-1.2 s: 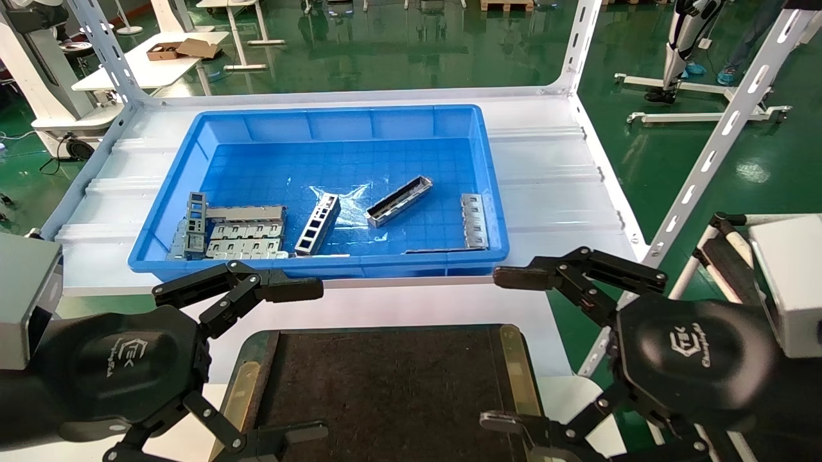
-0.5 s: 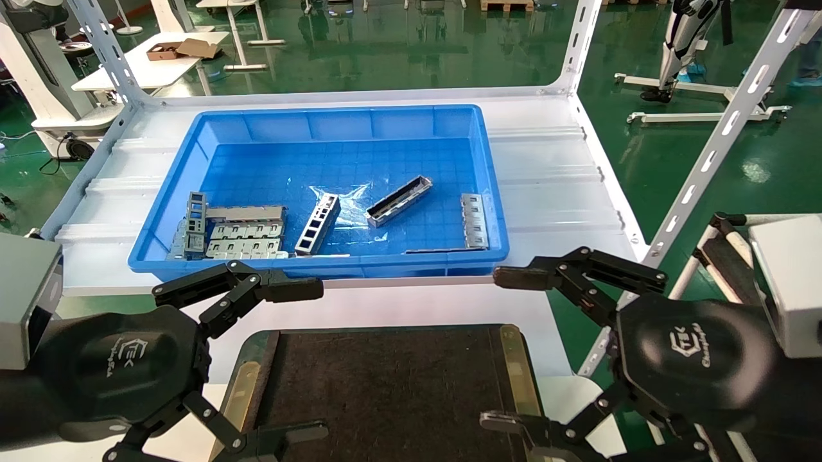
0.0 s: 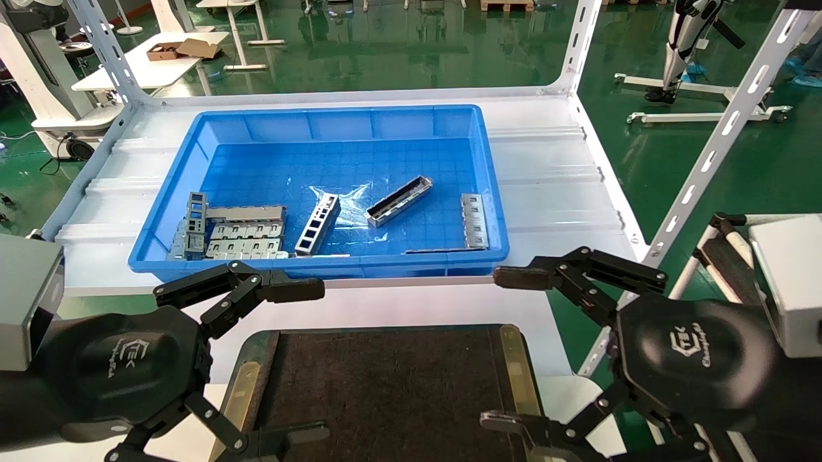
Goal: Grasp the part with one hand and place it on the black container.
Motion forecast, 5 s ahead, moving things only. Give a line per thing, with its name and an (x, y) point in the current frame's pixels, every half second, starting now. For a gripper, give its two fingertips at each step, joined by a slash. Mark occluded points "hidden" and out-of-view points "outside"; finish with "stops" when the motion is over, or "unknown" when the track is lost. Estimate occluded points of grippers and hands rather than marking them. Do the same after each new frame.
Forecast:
silver metal channel bracket: (399, 201) (399, 201) (399, 201) (399, 201) (399, 201) (399, 201) (399, 201) (398, 201) (396, 200) (403, 193) (412, 184)
robot's left gripper: (317, 398)/(313, 291) (356, 332)/(340, 254) (404, 243)/(379, 191) (423, 198)/(393, 161) (416, 202)/(384, 169) (408, 208)/(376, 179) (405, 215)/(378, 191) (396, 212)/(382, 200) (395, 203)/(387, 196) (417, 171)/(408, 164) (412, 174)/(405, 165)
robot's right gripper: (536, 408)/(537, 296) (536, 408)/(537, 296) (536, 408)/(537, 296) (536, 408)/(537, 296) (536, 408)/(537, 296) (534, 406)/(536, 297) (526, 392)/(528, 305) (515, 366)/(517, 324) (513, 349)/(514, 339) stops

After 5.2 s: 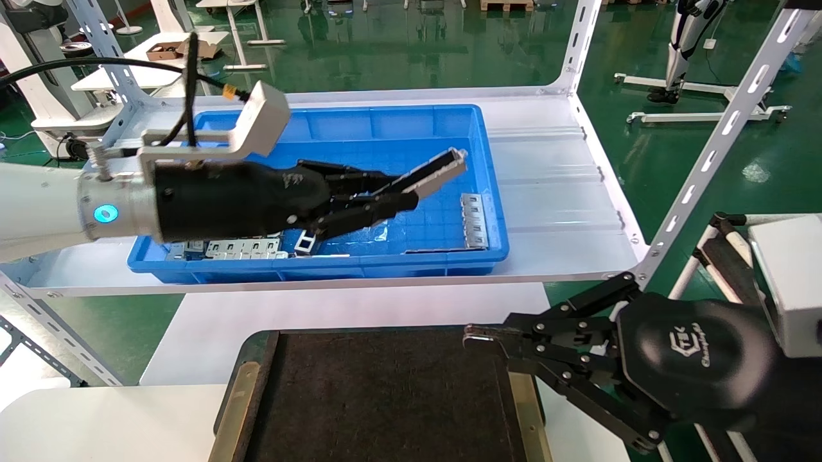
silver metal channel bracket: (416, 181) (411, 302) (407, 424) (400, 421) (392, 387) (390, 372) (393, 371) (395, 369) (397, 369) stops
robot's left gripper: (405, 204)/(399, 193) (394, 367)/(390, 349) (394, 451)/(389, 436) (404, 411)/(396, 404) (395, 388)/(385, 385) (399, 371)/(389, 370) (401, 369)/(392, 370) (397, 373)/(388, 375) (402, 369)/(388, 371) (409, 366)/(383, 362) (400, 406)/(368, 383)
robot's right gripper: (513, 346)/(513, 341) (513, 346)/(513, 341) (513, 346)/(513, 341) (513, 346)/(513, 341) (513, 346)/(513, 341) (513, 346)/(513, 341) (513, 346)/(513, 341) (513, 346)/(513, 341) (513, 354)/(514, 334) (519, 378)/(521, 315) (531, 400)/(532, 300)

